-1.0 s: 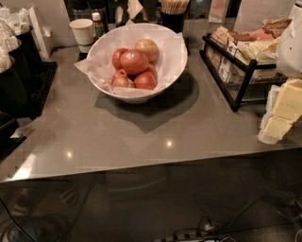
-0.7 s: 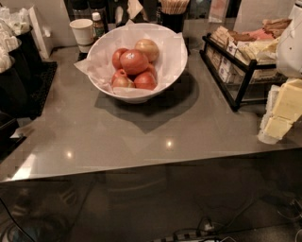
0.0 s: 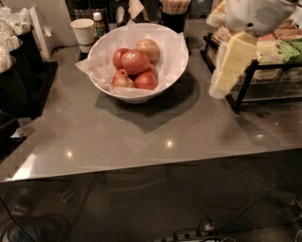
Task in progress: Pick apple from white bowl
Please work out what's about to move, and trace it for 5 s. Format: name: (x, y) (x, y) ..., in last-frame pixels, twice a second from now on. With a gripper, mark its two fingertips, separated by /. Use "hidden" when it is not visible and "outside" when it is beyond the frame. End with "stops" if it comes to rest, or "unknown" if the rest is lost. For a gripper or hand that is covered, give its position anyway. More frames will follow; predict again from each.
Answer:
robot gripper: (217, 94)/(209, 21) (208, 86)/(202, 13) (188, 81)/(187, 16) (176, 75)/(174, 18) (164, 69)/(162, 21) (152, 70)/(149, 25) (141, 71)/(136, 29) (132, 72)/(127, 33) (130, 75)/(125, 37) (130, 78)/(125, 42) (131, 79)/(126, 45)

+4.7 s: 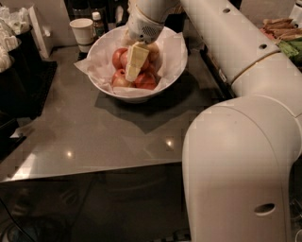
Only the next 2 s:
red apple with sticker: (134, 62) (135, 62) (135, 62) (137, 54) (139, 47)
robot gripper: (130, 79)/(125, 43) (131, 78)/(127, 46) (133, 78)/(130, 49) (134, 71)/(132, 43) (136, 64)/(134, 36)

